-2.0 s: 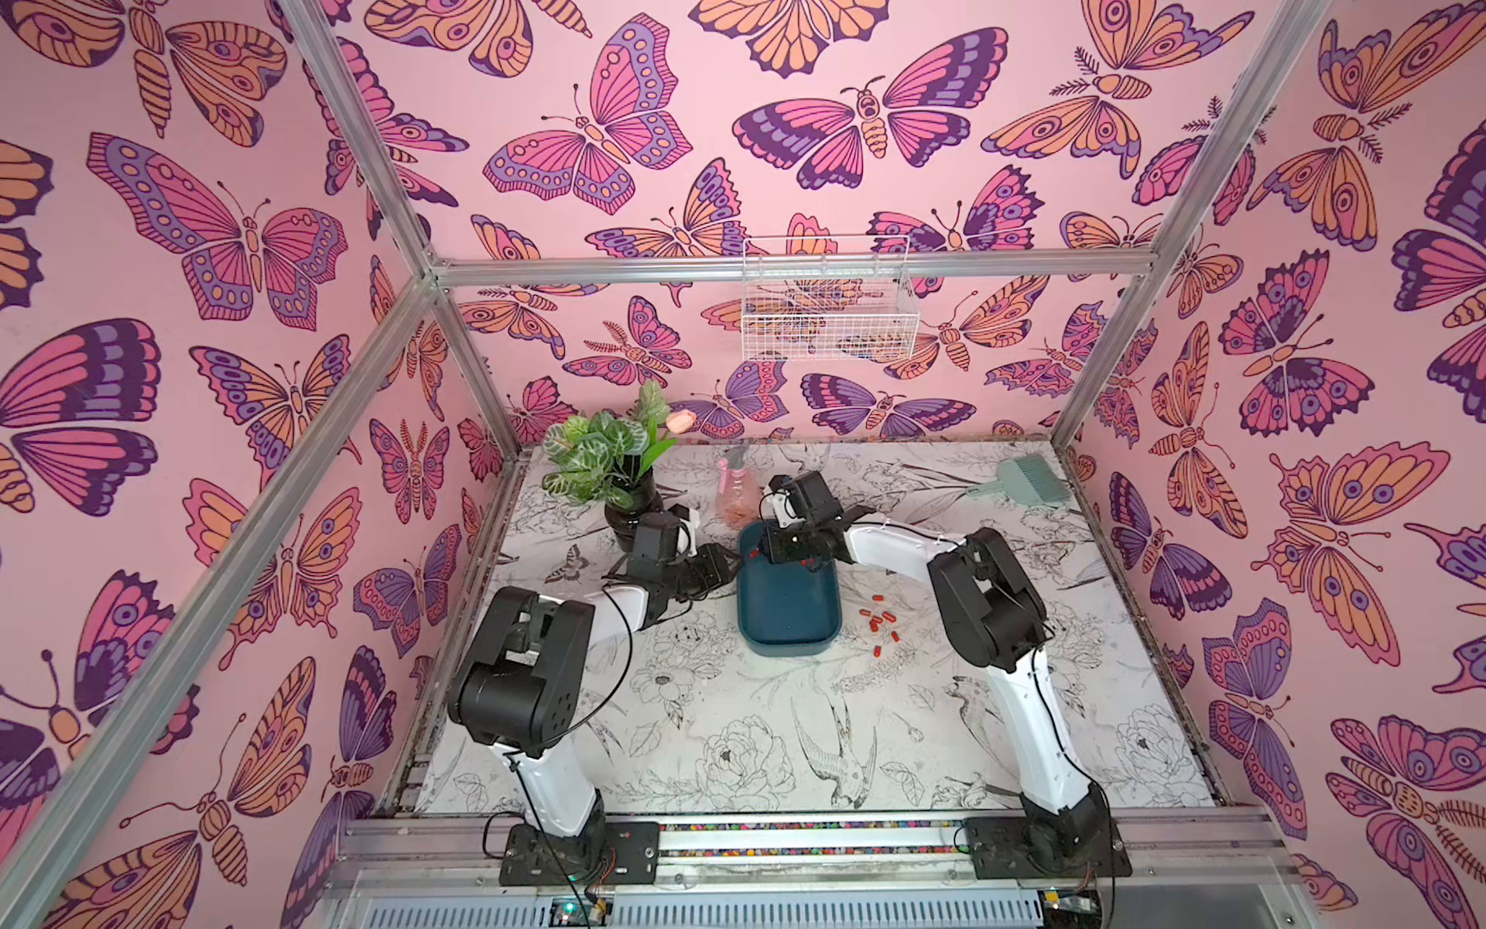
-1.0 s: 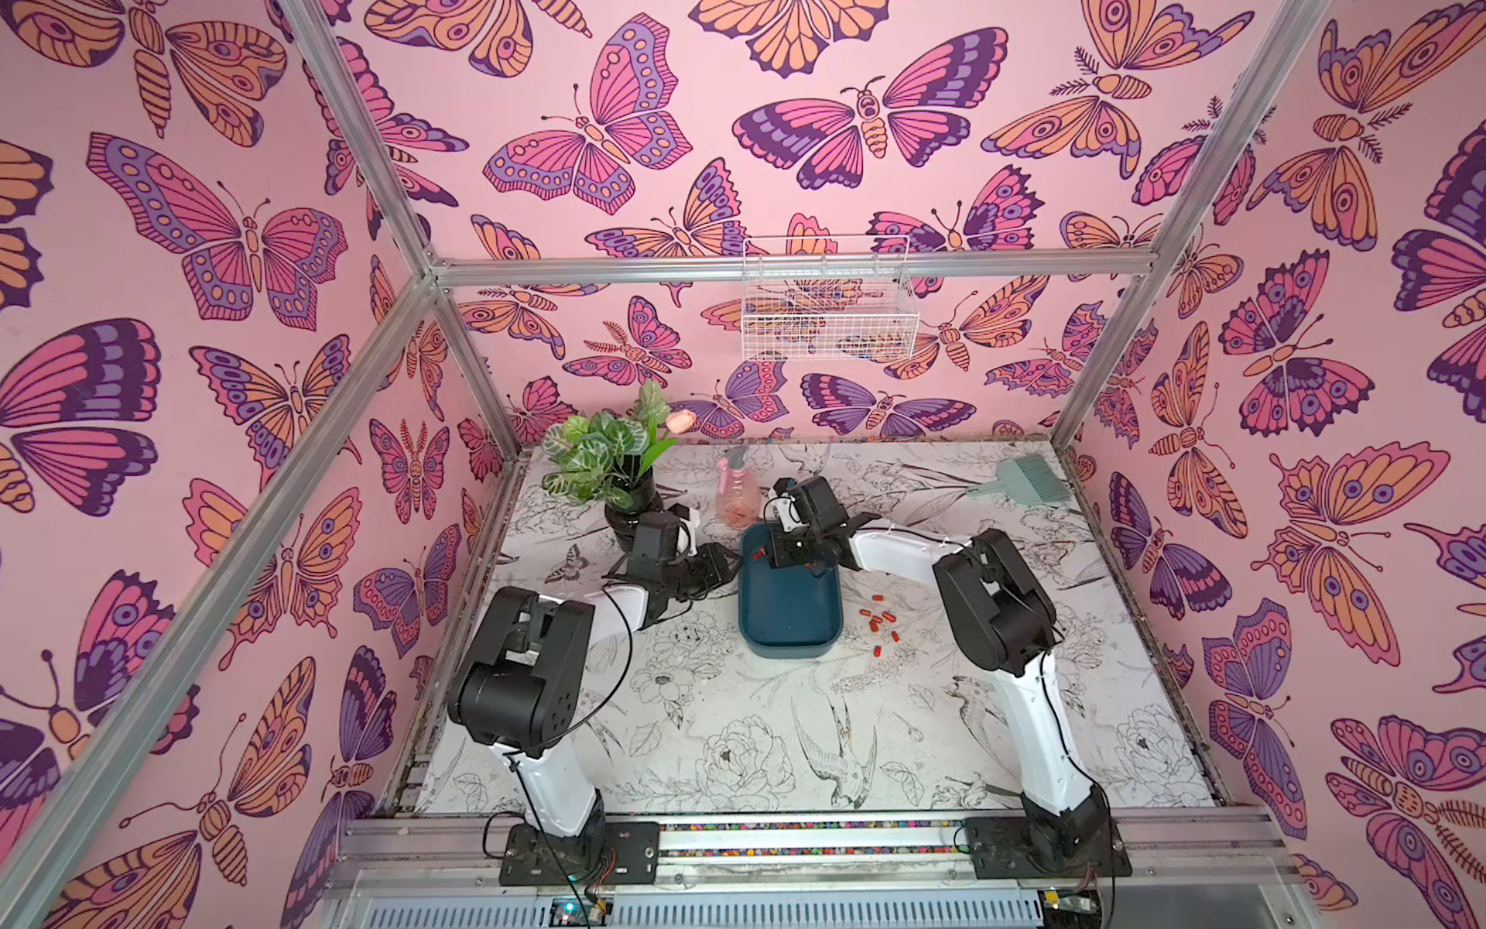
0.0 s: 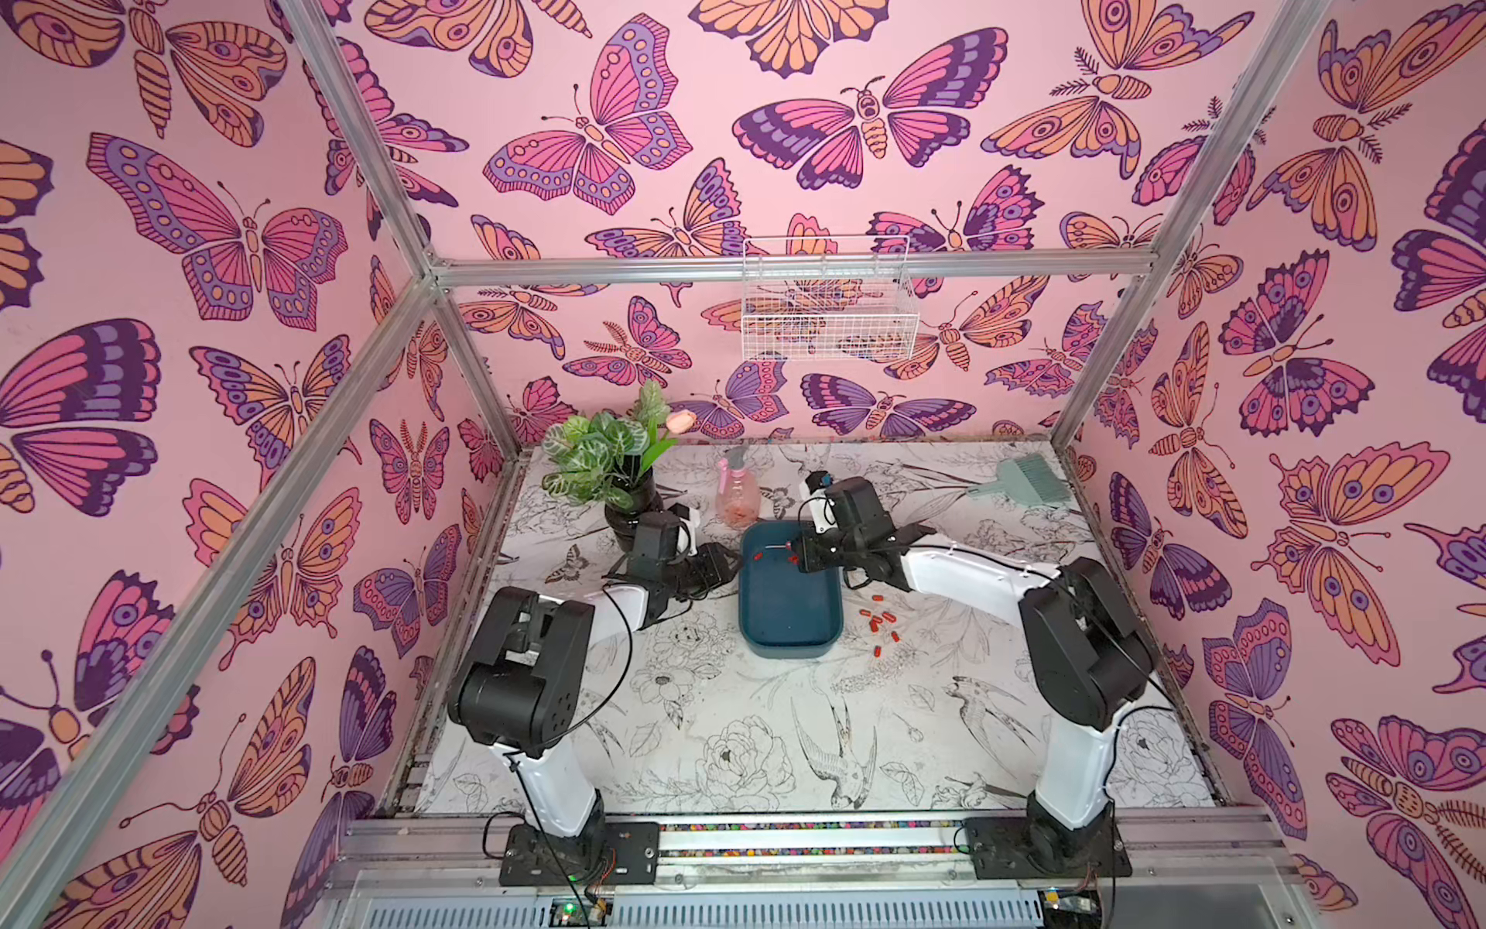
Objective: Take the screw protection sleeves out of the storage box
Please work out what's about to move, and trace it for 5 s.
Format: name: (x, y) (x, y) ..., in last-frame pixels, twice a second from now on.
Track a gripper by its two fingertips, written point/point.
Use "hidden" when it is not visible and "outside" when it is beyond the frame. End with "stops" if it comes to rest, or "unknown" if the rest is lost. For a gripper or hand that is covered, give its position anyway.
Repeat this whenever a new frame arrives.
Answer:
small red sleeve: (792, 553) hidden hidden hidden hidden hidden hidden hidden (913, 634) stops
robot's right gripper: (792, 545)/(793, 545) (832, 554)/(833, 554) (896, 585)/(897, 585) (918, 606)/(919, 606) (914, 624)/(915, 624) (911, 628)/(911, 628) (911, 632)/(912, 632) (909, 634)/(912, 634) (906, 633)/(915, 634) (912, 610)/(923, 611) (906, 603)/(918, 604)

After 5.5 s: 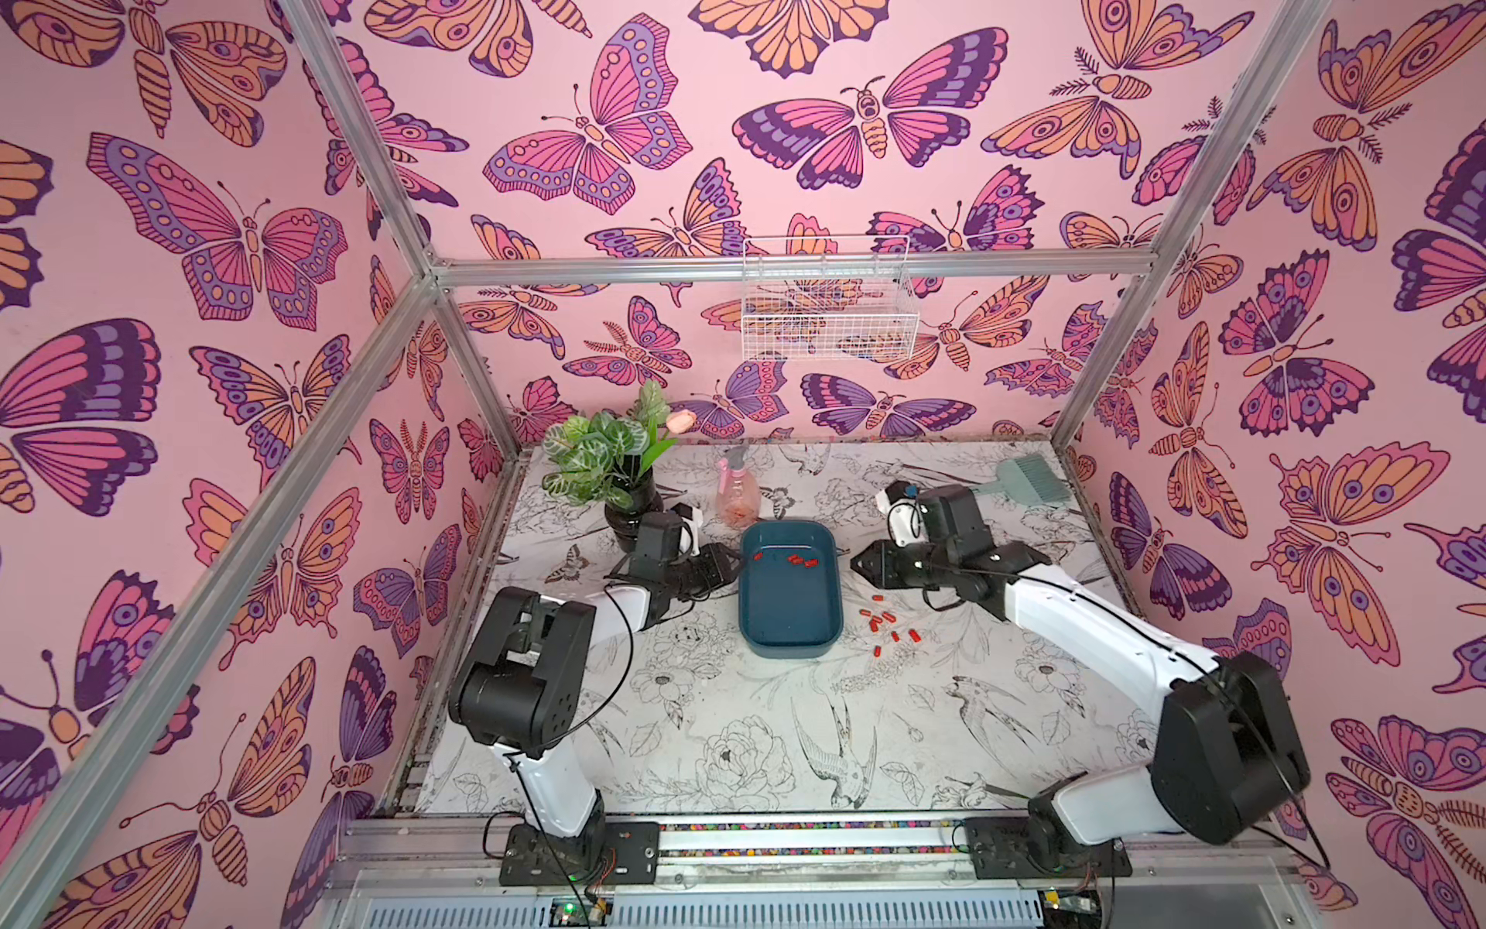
robot's right gripper: (851, 564)/(860, 565) (789, 547)/(797, 547) (763, 533)/(771, 533) (759, 547)/(768, 547) (757, 549)/(767, 549) (755, 549)/(764, 550) (752, 549)/(759, 549) (753, 551)/(755, 552) (759, 557)/(759, 557) (762, 557)/(762, 557) (771, 553)/(771, 553)

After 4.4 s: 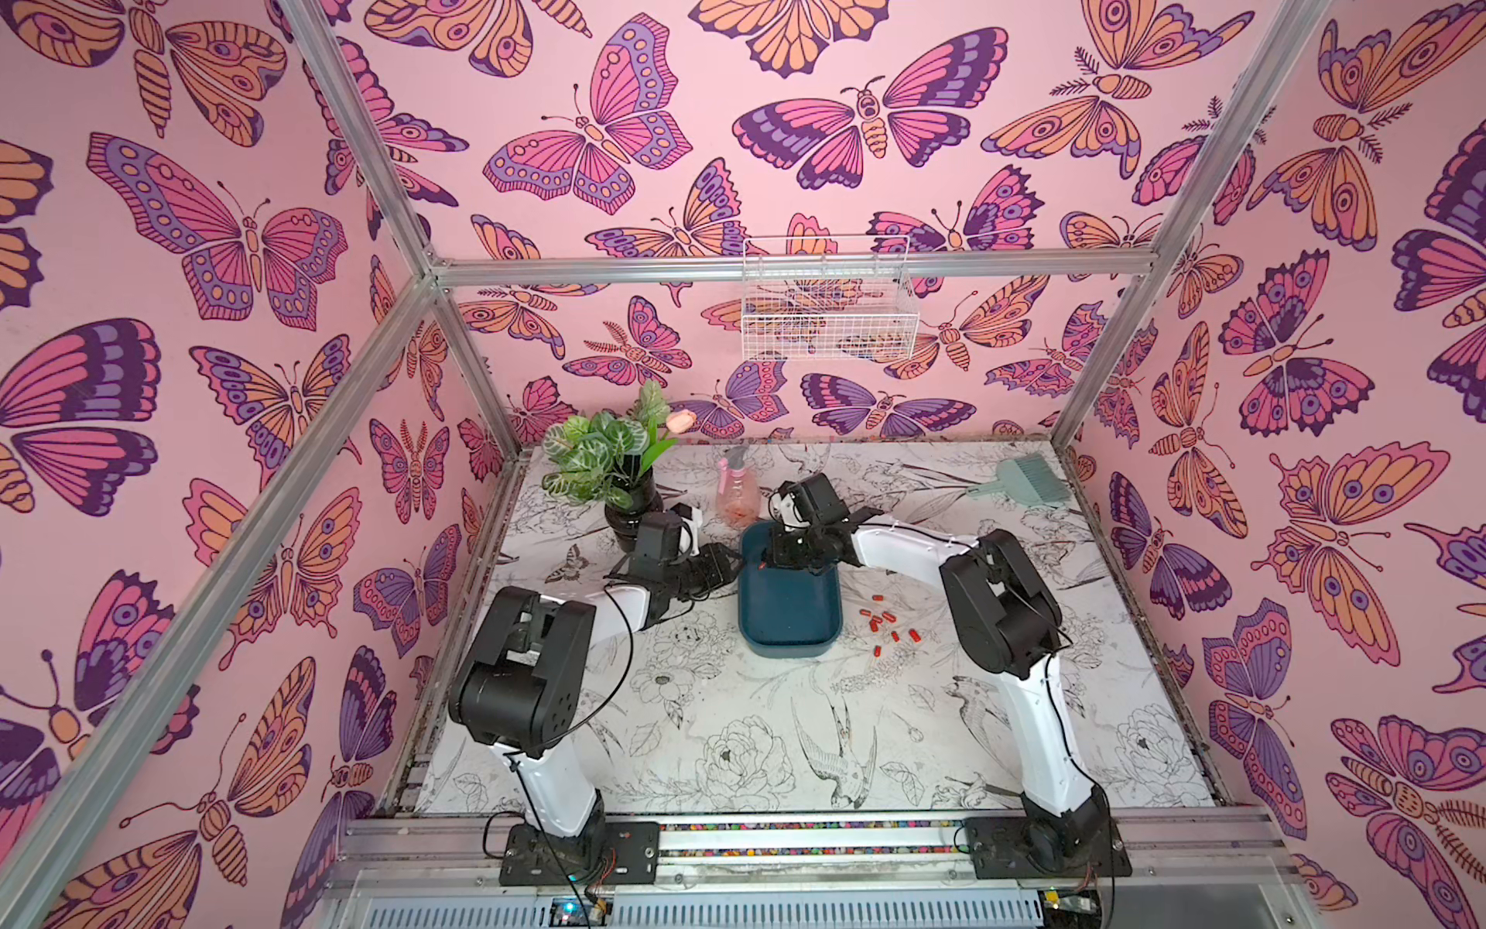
robot's right gripper: (761, 557)/(762, 557) (768, 553)/(769, 553) (777, 553)/(782, 553) (776, 570)/(789, 569) (769, 569)/(782, 567) (770, 566)/(778, 566) (775, 568)/(776, 568) (783, 559)/(785, 558) (815, 558)/(816, 558) (871, 570)/(872, 570) (893, 579)/(894, 579)

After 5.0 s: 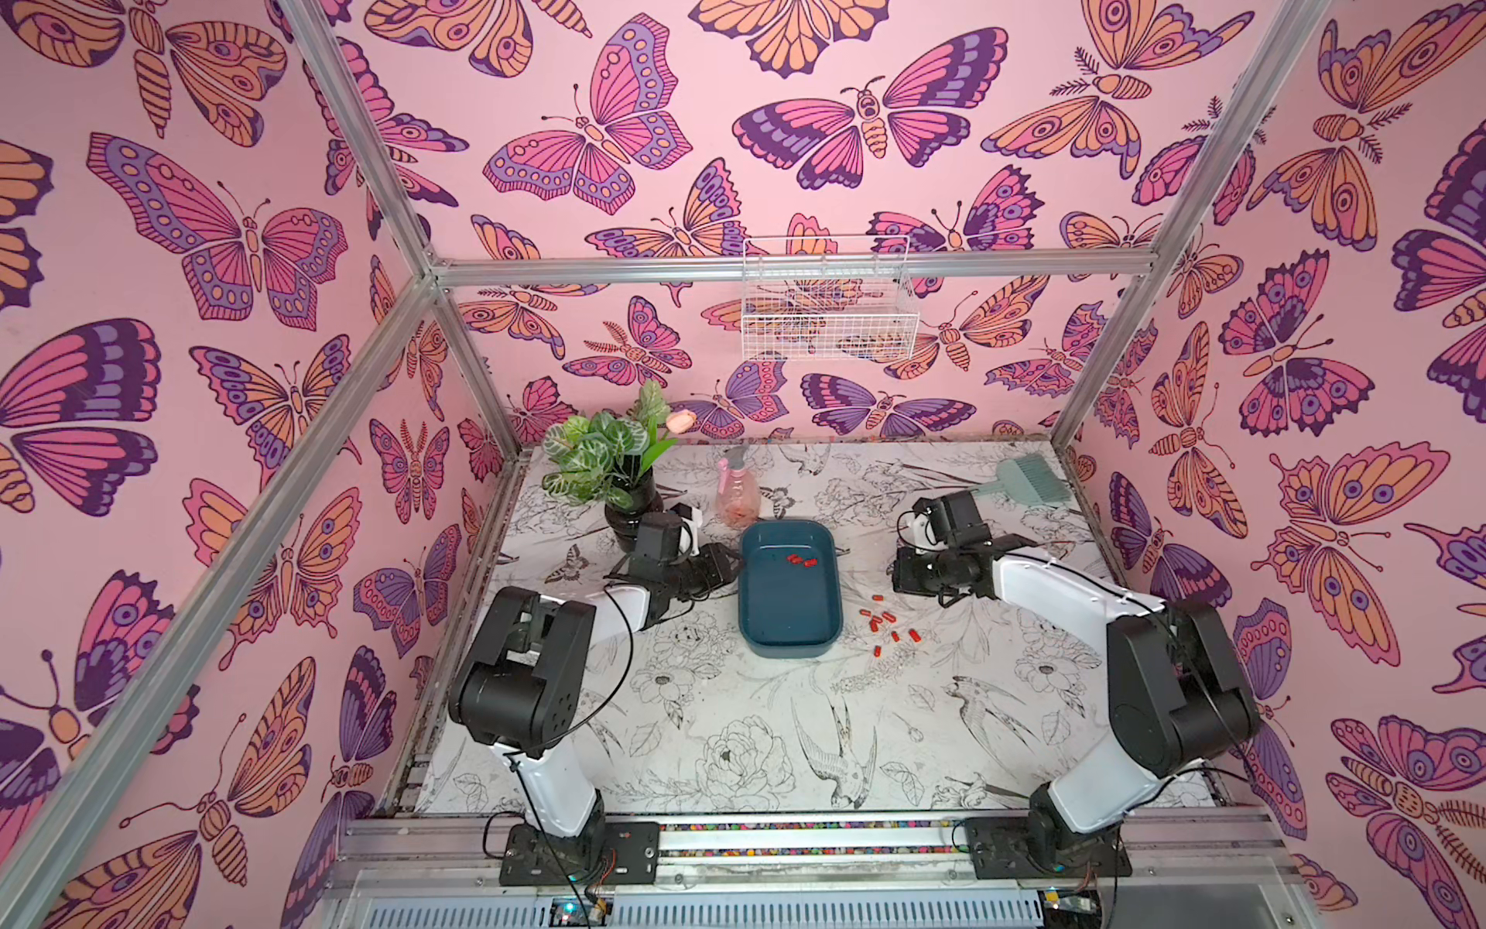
robot's left gripper: (729, 569)/(745, 561) (729, 569)/(745, 561) (729, 569)/(745, 561) (729, 569)/(744, 561) (729, 569)/(745, 561) (742, 556)/(761, 553) (790, 551)/(807, 552) stops

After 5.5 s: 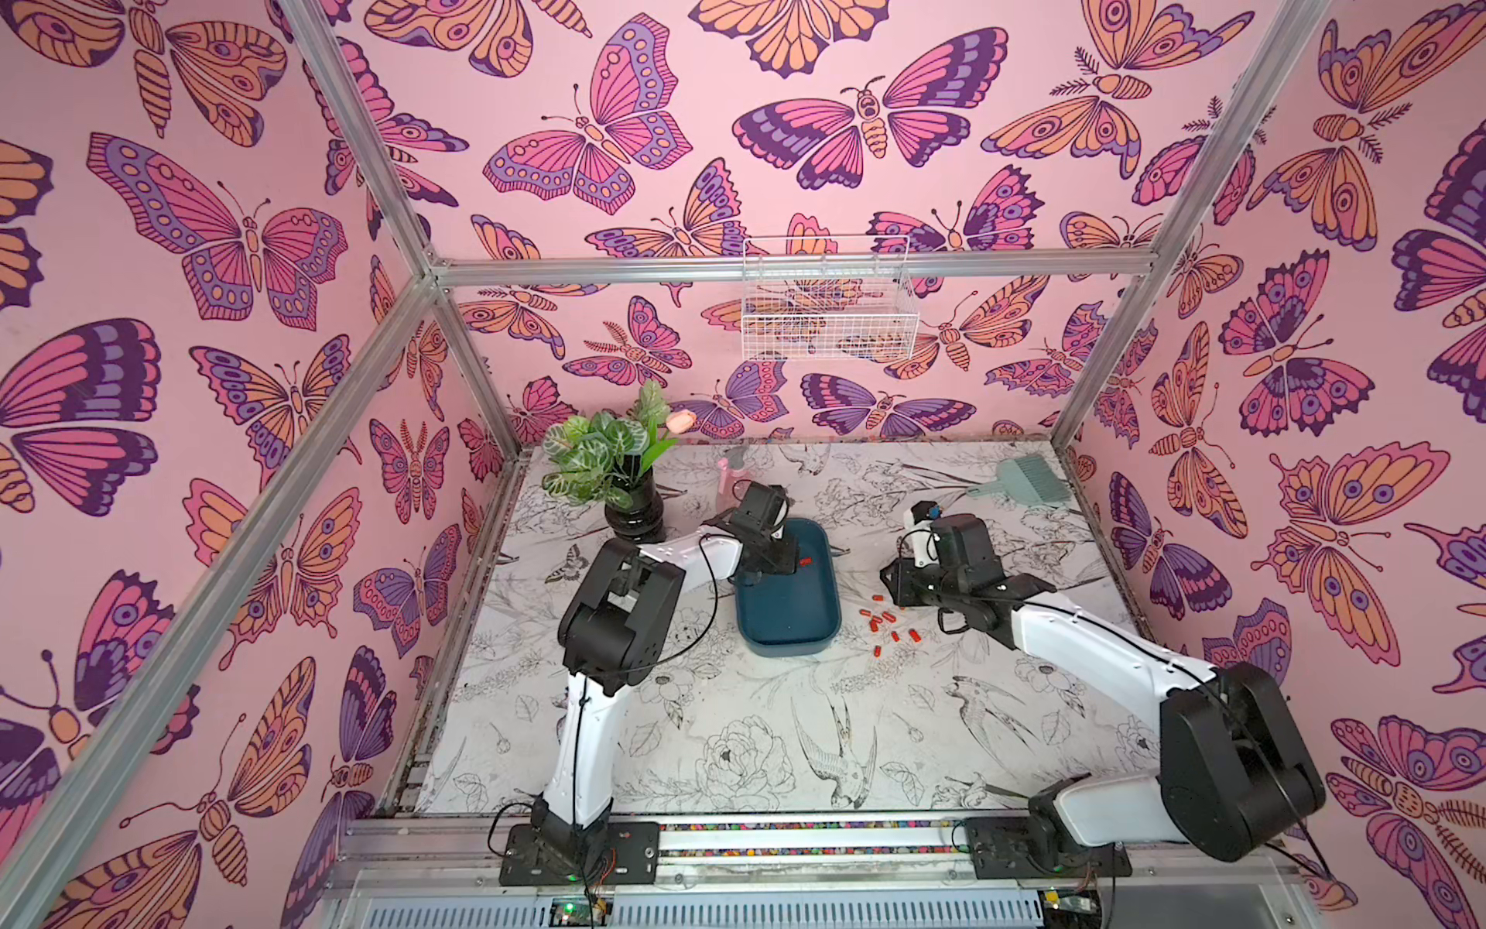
robot's left gripper: (784, 558)/(796, 559) (786, 559)/(795, 560) (790, 559)/(791, 559) (788, 565)/(789, 565) (791, 557)/(793, 557) (814, 562)/(816, 563) (843, 572)/(845, 573) (877, 591)/(878, 592) (894, 606)/(896, 607) (901, 616)/(903, 617) (902, 618)/(903, 619)
robot's right gripper: (880, 575)/(893, 575) (880, 575)/(893, 575) (880, 576)/(892, 576) (880, 577)/(892, 577) (880, 576)/(891, 576) (883, 576)/(894, 576) (930, 575)/(944, 578) (942, 572)/(955, 576) stops

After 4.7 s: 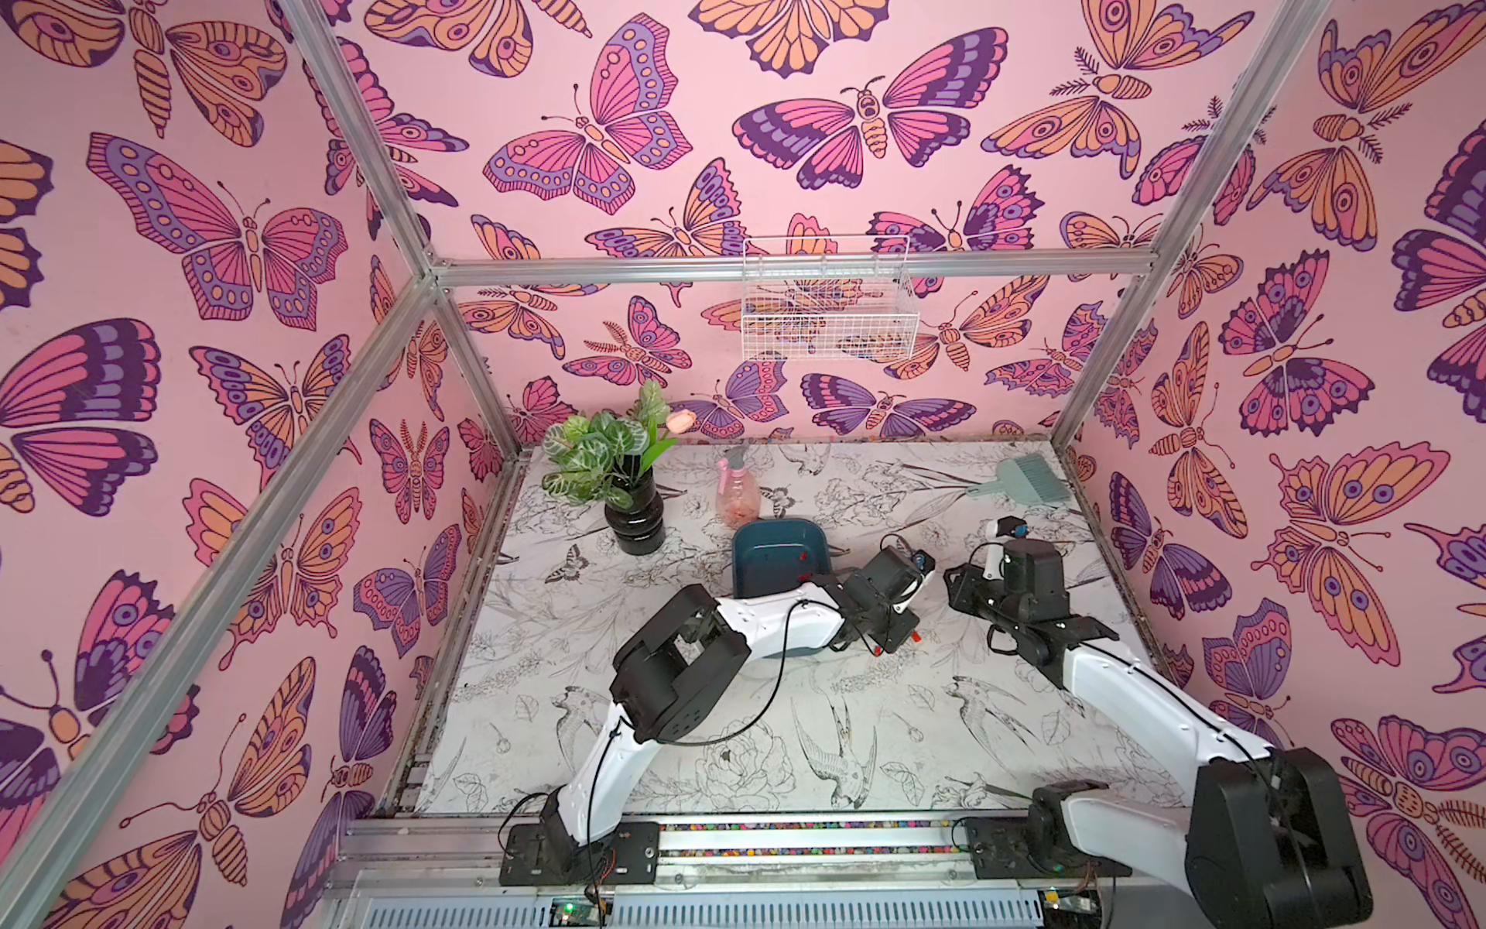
robot's left gripper: (901, 619)/(902, 620) (900, 620)/(902, 621) (894, 617)/(905, 627) (877, 608)/(890, 619) (841, 569)/(853, 575) (780, 554)/(793, 555) (791, 569)/(804, 570) stops

